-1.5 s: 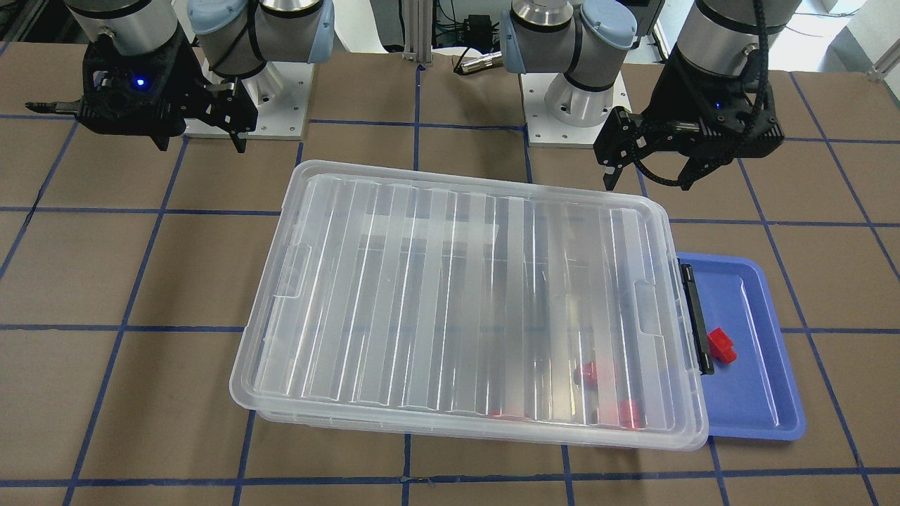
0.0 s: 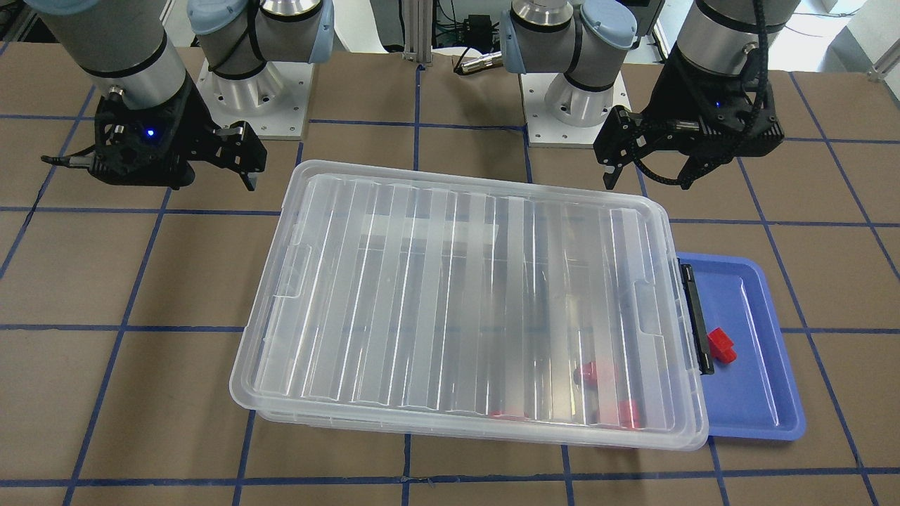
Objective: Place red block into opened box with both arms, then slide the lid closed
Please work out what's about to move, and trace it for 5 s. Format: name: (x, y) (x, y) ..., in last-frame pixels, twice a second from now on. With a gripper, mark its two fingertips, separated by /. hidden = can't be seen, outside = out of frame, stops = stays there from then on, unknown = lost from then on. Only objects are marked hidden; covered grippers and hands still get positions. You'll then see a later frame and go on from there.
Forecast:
clear plastic lid: (474, 299) (474, 299) (474, 299) (474, 299) (474, 299) (461, 299) (445, 298) (425, 297) (402, 296) (381, 295) (360, 293)
robot's left gripper: (677, 186)/(609, 185) (677, 186)/(609, 185) (677, 186)/(609, 185) (677, 186)/(609, 185) (677, 185)/(609, 185) (677, 185)/(609, 185) (677, 185)/(609, 185) (681, 188)/(613, 187) (727, 206)/(664, 210) (796, 239)/(741, 248) (826, 292)/(780, 307)
robot's right gripper: (250, 185)/(182, 183) (265, 221)/(200, 219) (271, 248)/(210, 246) (281, 259)/(221, 257) (281, 264)/(222, 263) (278, 267)/(219, 266) (262, 270)/(202, 271) (232, 275)/(170, 277) (209, 275)/(145, 279) (183, 275)/(119, 281) (165, 274)/(100, 281)

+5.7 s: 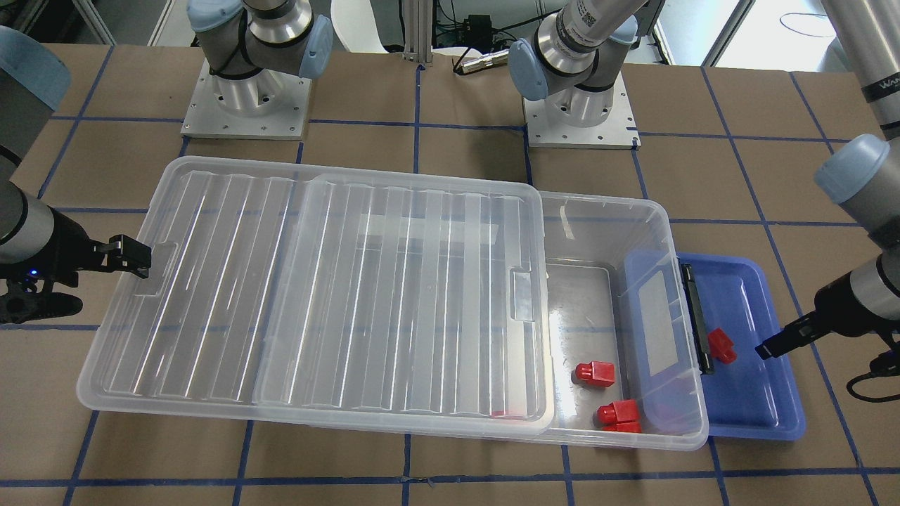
red block: (721, 344) (721, 344) (721, 344) (721, 344) (722, 343) (741, 329) (683, 310) (629, 293) (613, 297) (596, 302) (586, 304)
robot's left gripper: (796, 333)/(759, 353) (773, 336)/(742, 361) (761, 334)/(731, 359) (735, 332)/(708, 358) (724, 343)/(710, 356) (745, 335)/(734, 344) (721, 298)/(703, 306) (630, 288)/(610, 292) (606, 294)/(587, 297) (595, 303)/(577, 303) (589, 305)/(571, 305)
robot's right gripper: (143, 271)/(77, 279) (139, 270)/(73, 277) (131, 259)/(62, 266) (113, 209)/(38, 207) (109, 177)/(31, 172) (108, 157)/(28, 151) (110, 154)/(31, 149) (103, 152)/(22, 145) stops

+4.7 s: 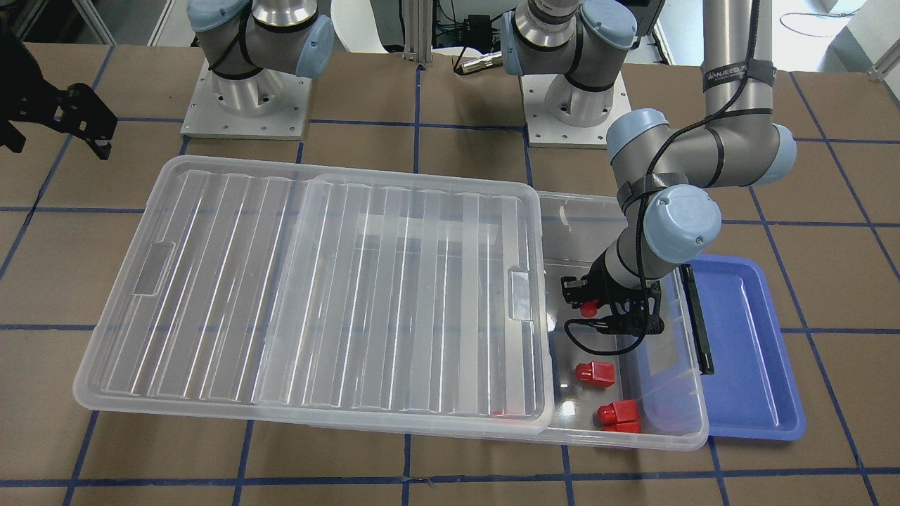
clear plastic lid: (333, 291) (333, 291) (333, 291) (333, 291) (333, 291) (333, 291) (333, 291) (333, 291) (333, 291) (358, 293) (388, 295)
robot's left gripper: (592, 304)/(574, 304) (587, 306)/(569, 306) (584, 306)/(566, 306) (610, 305)/(563, 304) (642, 273)/(585, 273) (671, 210)/(602, 209) (669, 191)/(599, 189) (670, 187)/(602, 188) (680, 183)/(610, 185) (684, 178)/(616, 183) (694, 170)/(625, 175)
robot's right gripper: (103, 154)/(24, 146) (105, 153)/(25, 146) (109, 156)/(31, 148) (110, 156)/(33, 148) (109, 158)/(31, 151) (112, 191)/(41, 184) (122, 219)/(57, 212) (125, 231)/(61, 223) (131, 238)/(68, 230) (148, 248)/(84, 242) (187, 257)/(124, 251)

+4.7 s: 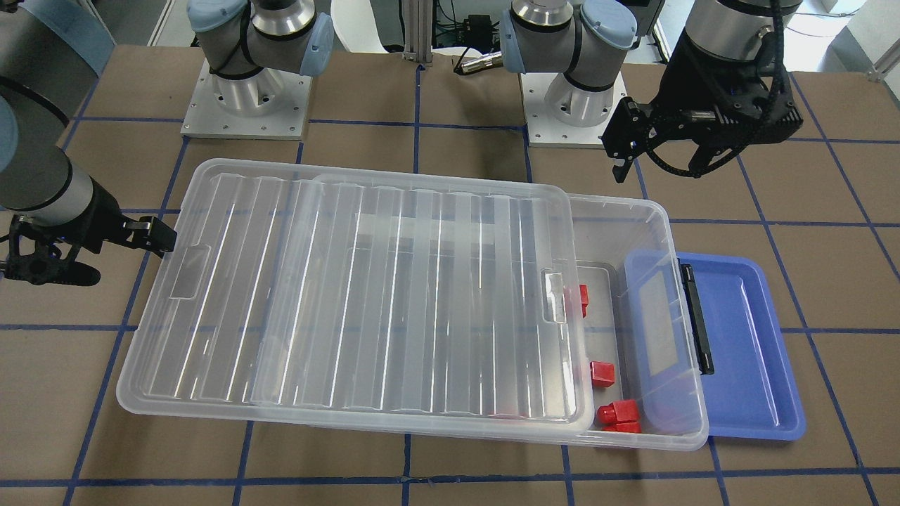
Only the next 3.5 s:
clear plastic lid: (370, 294) (401, 296) (433, 298) (450, 299) (454, 299) stops
robot's right gripper: (163, 252)/(100, 246) (203, 260)/(140, 254) (234, 262)/(173, 256) (244, 261)/(184, 256) (253, 260)/(193, 257) (242, 252)/(177, 248) (224, 175)/(151, 168) (225, 151)/(153, 145)

